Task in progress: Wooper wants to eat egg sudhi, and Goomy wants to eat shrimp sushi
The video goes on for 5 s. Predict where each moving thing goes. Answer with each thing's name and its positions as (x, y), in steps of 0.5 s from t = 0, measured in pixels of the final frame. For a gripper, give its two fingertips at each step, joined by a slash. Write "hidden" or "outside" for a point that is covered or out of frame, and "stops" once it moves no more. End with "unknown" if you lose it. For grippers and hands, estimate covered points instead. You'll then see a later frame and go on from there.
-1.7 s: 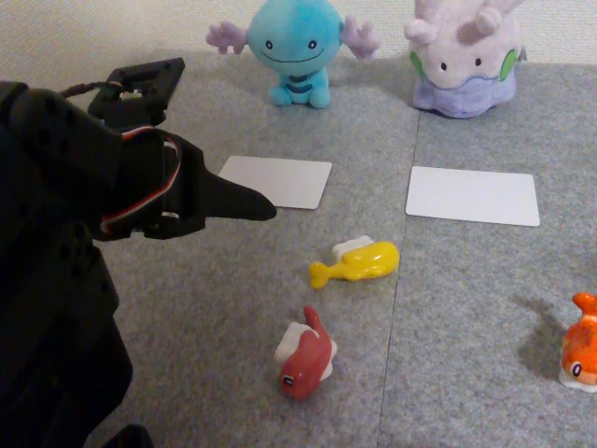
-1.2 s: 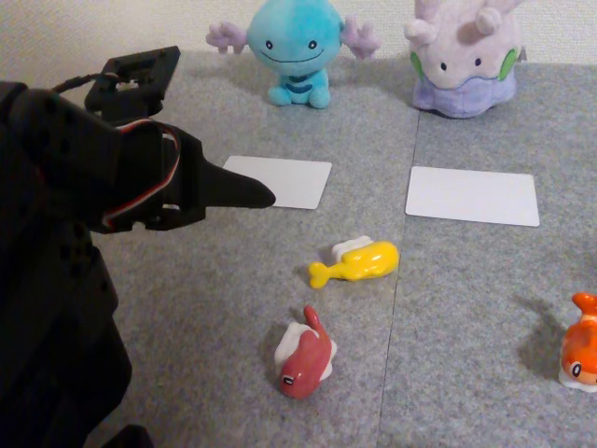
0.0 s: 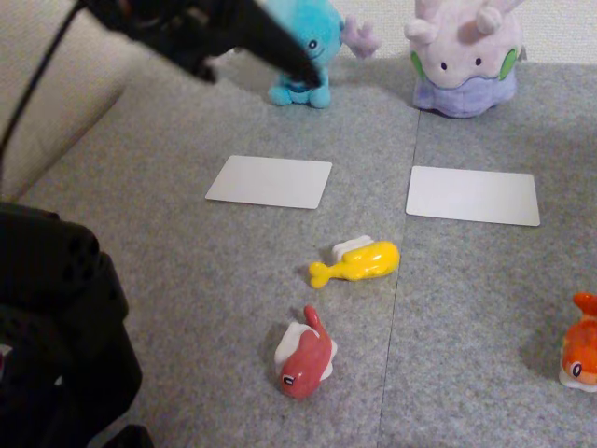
yellow fish sushi toy: (357, 261) (357, 261) (357, 261) (357, 262) (354, 262) (345, 256) (334, 234) (194, 245) (56, 231) stops
gripper: (239, 90)/(308, 98) (281, 118)/(343, 138) (336, 203)/(385, 241) (347, 234)/(395, 272) (369, 245)/(395, 270) (368, 240)/(377, 249) (365, 238)/(372, 245) (335, 148)/(341, 152) (274, 134)/(281, 136) (99, 151)/(111, 146) (96, 222)/(141, 188)

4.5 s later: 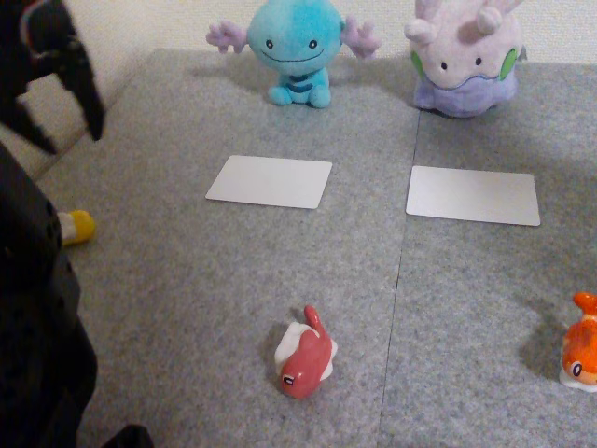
yellow fish sushi toy: (56, 231) (56, 231) (56, 231) (54, 233) hidden hidden hidden hidden hidden hidden (0, 236)
gripper: (99, 151)/(111, 146) (96, 222)/(141, 188) (85, 251)/(122, 216) (93, 264)/(121, 236) (91, 257)/(92, 256) (137, 179)/(137, 179) (281, 137)/(281, 137) (449, 238)/(449, 238) (562, 274)/outside (526, 316)/(568, 327) (525, 343)/(593, 364)

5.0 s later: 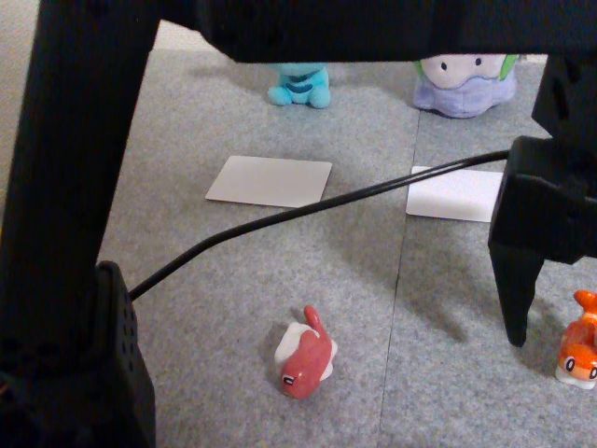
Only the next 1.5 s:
orange fish sushi toy: (582, 343) (582, 343) (560, 310) (532, 268)
gripper: (525, 343)/(593, 364) (551, 344)/outside (545, 356)/(580, 369) (531, 332)/(534, 333)

